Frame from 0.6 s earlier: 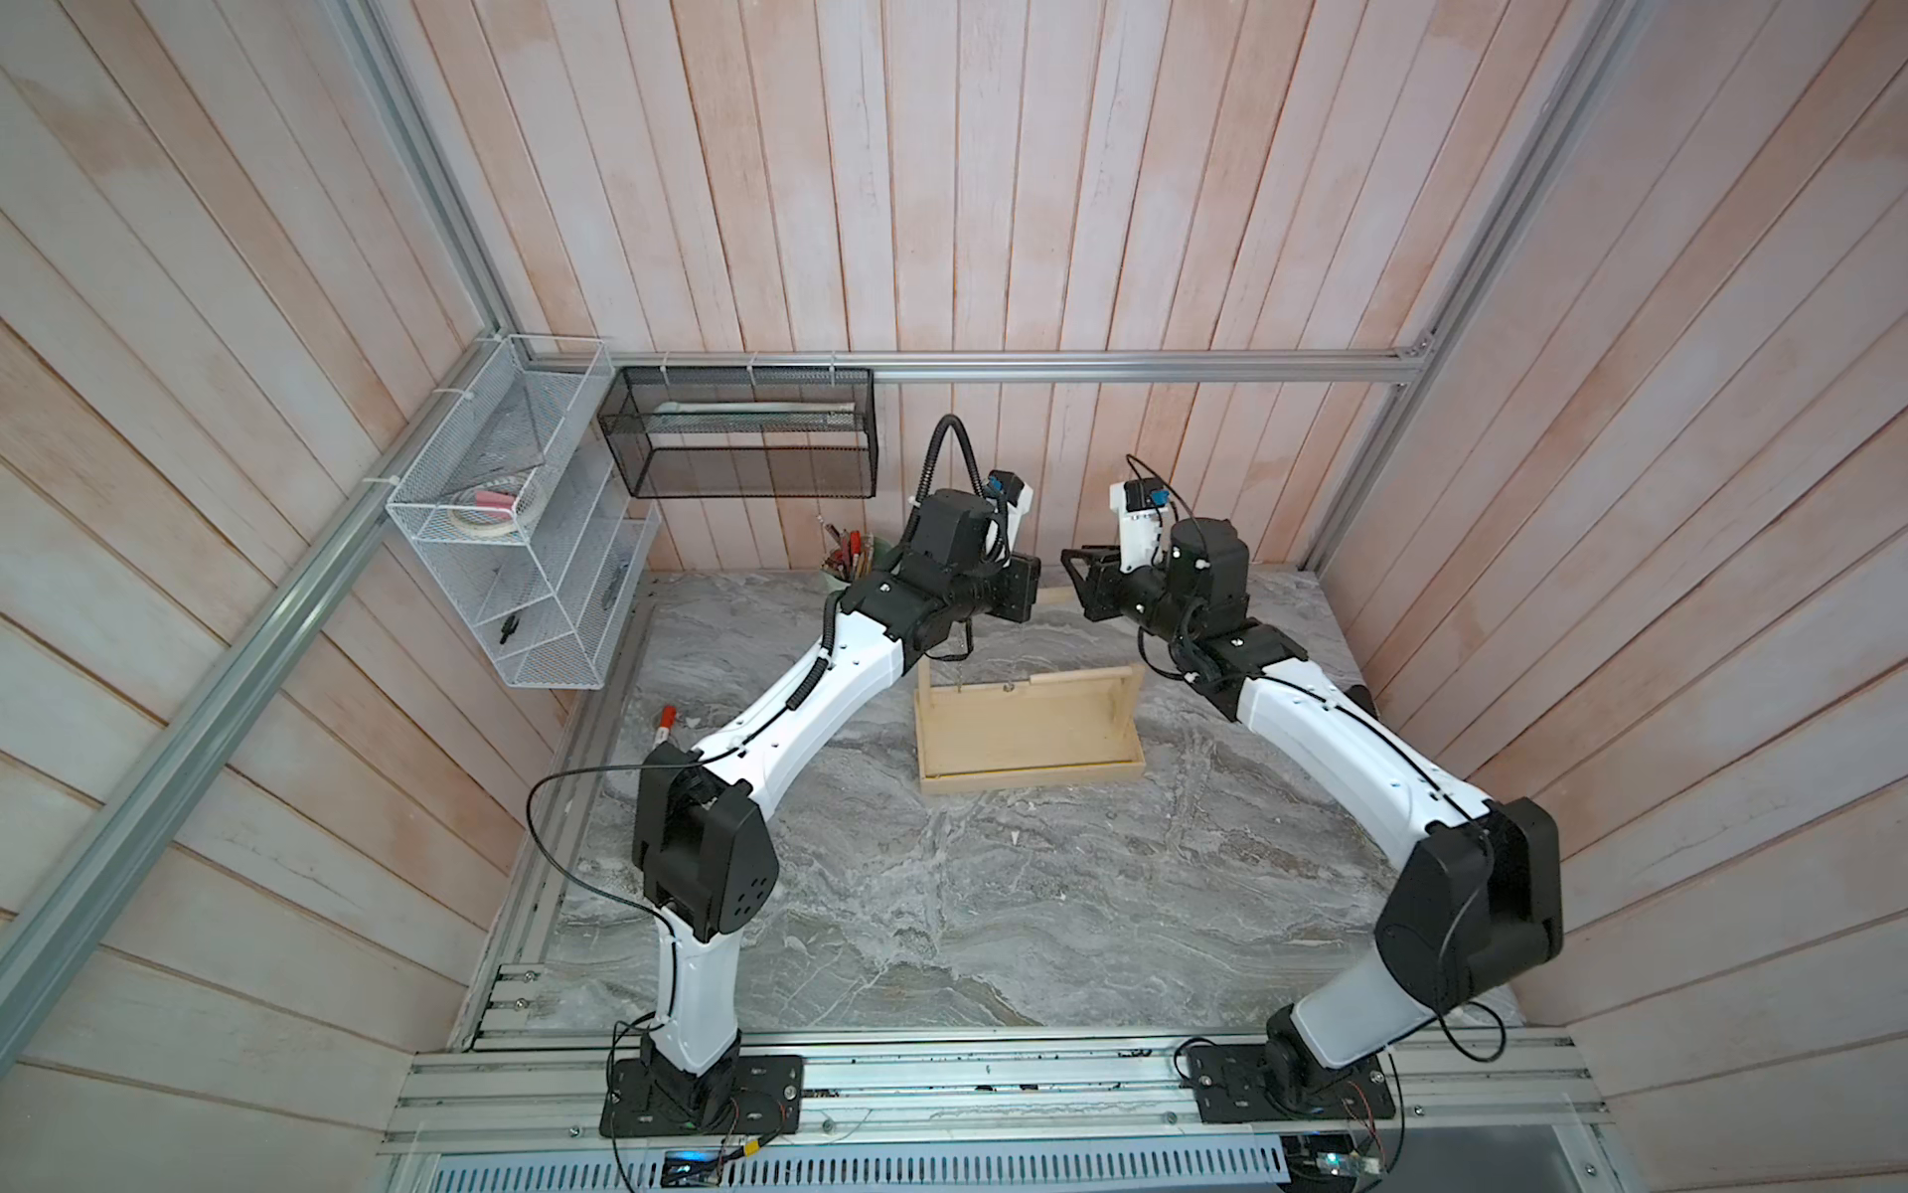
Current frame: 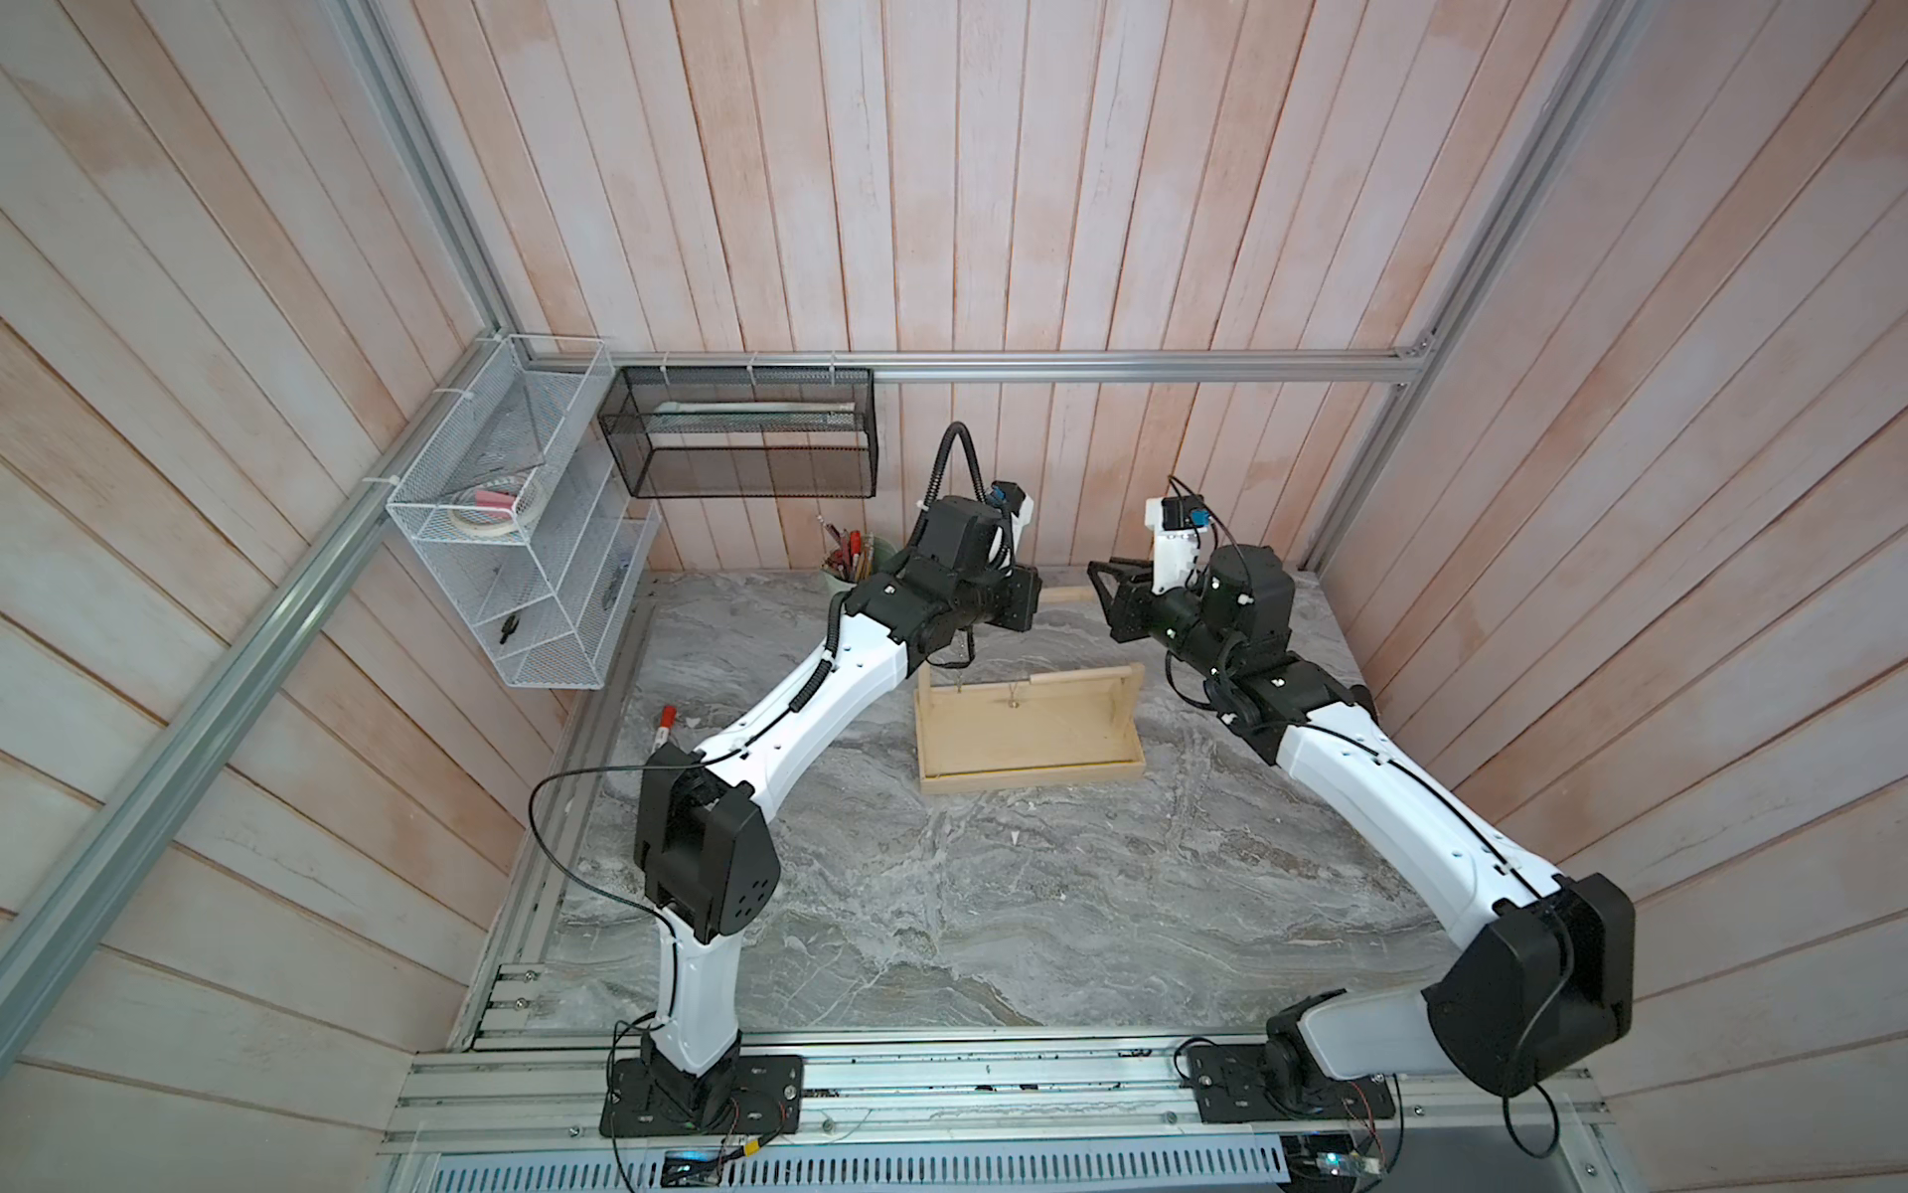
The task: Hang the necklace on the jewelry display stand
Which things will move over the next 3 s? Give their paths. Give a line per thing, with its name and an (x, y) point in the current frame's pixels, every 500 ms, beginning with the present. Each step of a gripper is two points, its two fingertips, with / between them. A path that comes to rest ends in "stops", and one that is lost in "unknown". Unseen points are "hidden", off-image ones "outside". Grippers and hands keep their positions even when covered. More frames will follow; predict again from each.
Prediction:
robot's left gripper: (1030, 583)/(1040, 585) (1023, 584)/(1037, 587) (886, 628)/(963, 632) (703, 729)/(779, 712) (686, 748)/(760, 737) (704, 733)/(775, 729) unknown
robot's right gripper: (1090, 566)/(1107, 563) (1096, 584)/(1114, 581) (1112, 600)/(1184, 596) (1240, 711)/(1319, 729) (1236, 736)/(1311, 754) (1234, 719)/(1309, 735) unknown

